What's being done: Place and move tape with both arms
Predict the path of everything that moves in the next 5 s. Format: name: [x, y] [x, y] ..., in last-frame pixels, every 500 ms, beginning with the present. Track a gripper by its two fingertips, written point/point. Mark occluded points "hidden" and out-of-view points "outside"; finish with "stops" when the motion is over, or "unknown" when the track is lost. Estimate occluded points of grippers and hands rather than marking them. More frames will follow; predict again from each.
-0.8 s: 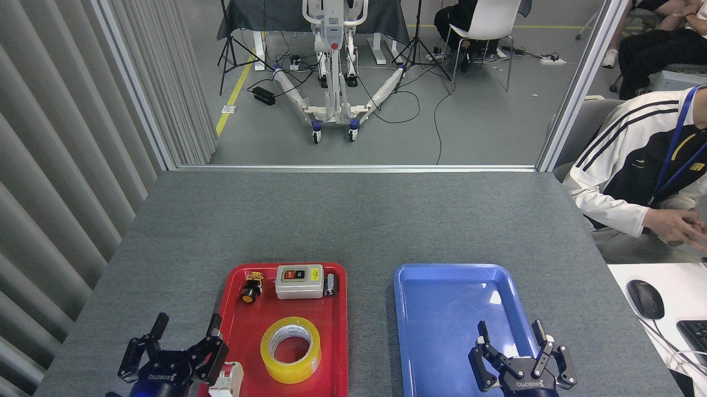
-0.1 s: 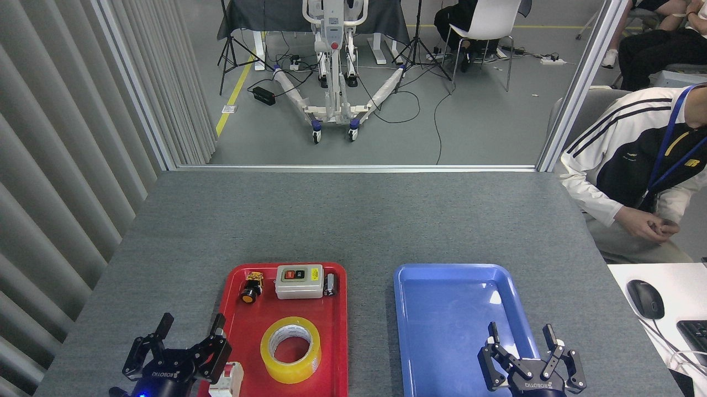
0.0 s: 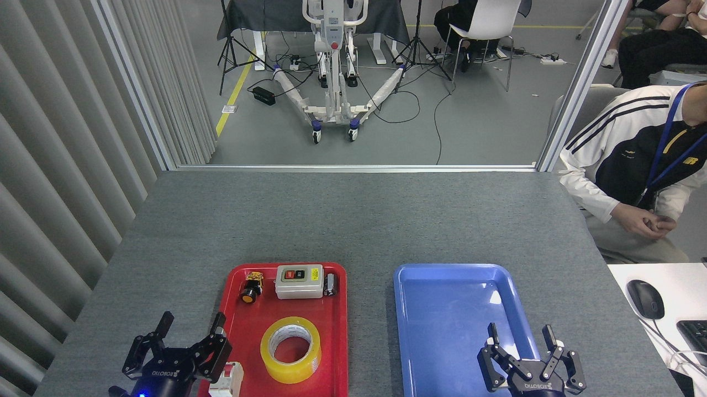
yellow tape roll: [291, 350] [291, 350] [291, 350] [291, 350] [291, 350] [301, 348] [337, 334] [369, 328] [387, 329] [394, 333] [413, 327]
robot's left gripper: [174, 310]/[222, 311] [177, 312]/[224, 313] [220, 303]/[261, 310] [271, 300]/[304, 321] [268, 322]/[299, 338] [281, 344]/[281, 344] [332, 314]/[332, 314] [360, 317]/[360, 317] [377, 315]/[377, 315] [383, 316]/[389, 322] [345, 290]/[363, 305]
robot's right gripper: [542, 325]/[492, 324] [544, 326]/[493, 326] [544, 329]/[493, 328] [542, 330]/[492, 329] [541, 330]/[490, 331] [540, 330]/[490, 330] [541, 329]/[490, 329] [504, 324]/[461, 348] [418, 336]/[387, 376] [381, 364]/[381, 364] [383, 363]/[383, 363]

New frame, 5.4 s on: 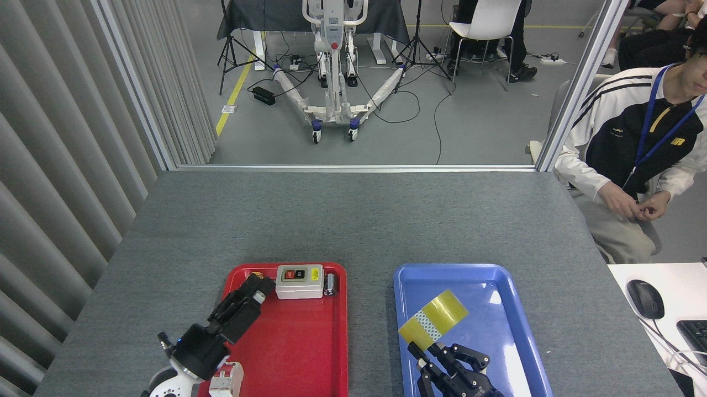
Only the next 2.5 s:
yellow tape roll: [433, 320] [466, 333] [474, 339] [451, 342] stops
robot's left gripper: [256, 275]/[267, 280] [199, 296]/[244, 301] [198, 297]/[242, 298] [194, 291]/[238, 294] [193, 293]/[240, 298] unknown
robot's right gripper: [415, 340]/[415, 340] [445, 350]/[445, 350] [488, 351]/[448, 364] [522, 303]/[477, 310] [551, 321]/[501, 323] unknown

